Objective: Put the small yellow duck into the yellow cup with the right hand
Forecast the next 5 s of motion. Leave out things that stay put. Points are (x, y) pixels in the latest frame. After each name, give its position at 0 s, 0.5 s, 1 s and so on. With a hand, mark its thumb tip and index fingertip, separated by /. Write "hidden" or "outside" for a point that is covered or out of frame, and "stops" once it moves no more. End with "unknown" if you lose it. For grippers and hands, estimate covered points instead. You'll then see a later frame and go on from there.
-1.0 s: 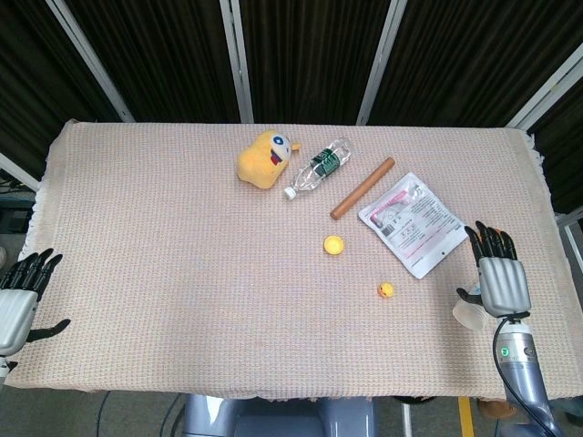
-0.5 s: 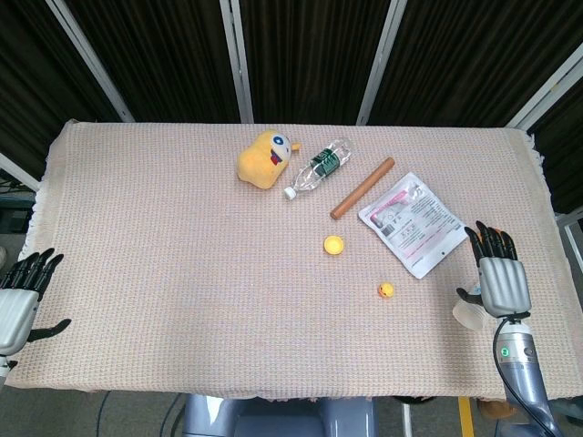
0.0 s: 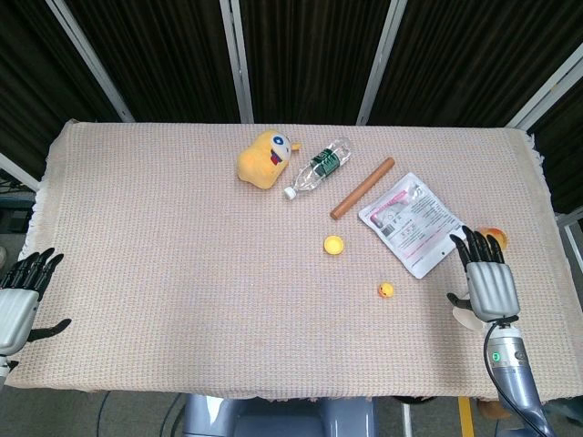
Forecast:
small yellow duck: (385, 290) (385, 290) (385, 290) (385, 290) (385, 290) (385, 290) (387, 289) (388, 288) (389, 288) (385, 283) (363, 263)
right robot hand: (447, 295)/(450, 235) (415, 300)/(412, 256) (385, 300)/(383, 261) (388, 297)/(387, 270) (387, 299)/(386, 276) (378, 300)/(377, 279) (380, 298)/(380, 282) (382, 297)/(382, 280) (388, 296)/(388, 280) (385, 291)/(384, 276) (363, 271)/(361, 256)

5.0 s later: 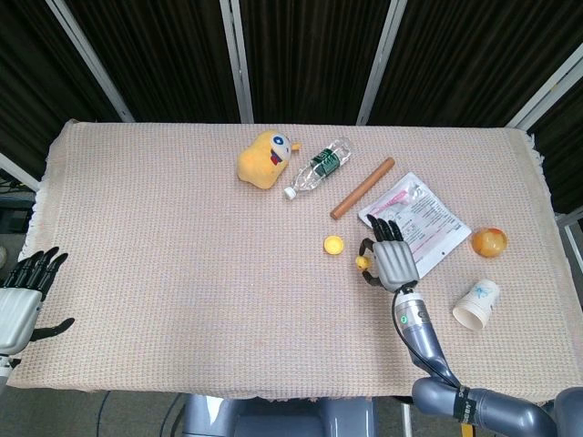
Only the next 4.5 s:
small yellow duck: (363, 263) (345, 248) (339, 245) stops
right robot hand: (363, 271)/(361, 256) (346, 257)/(342, 242) (340, 253)/(336, 237) (337, 251)/(333, 237) (337, 252)/(333, 238) (337, 254)/(331, 237) (337, 256)/(331, 234) (338, 259)/(331, 230) (378, 256)/(366, 197) (474, 283)/(481, 215)

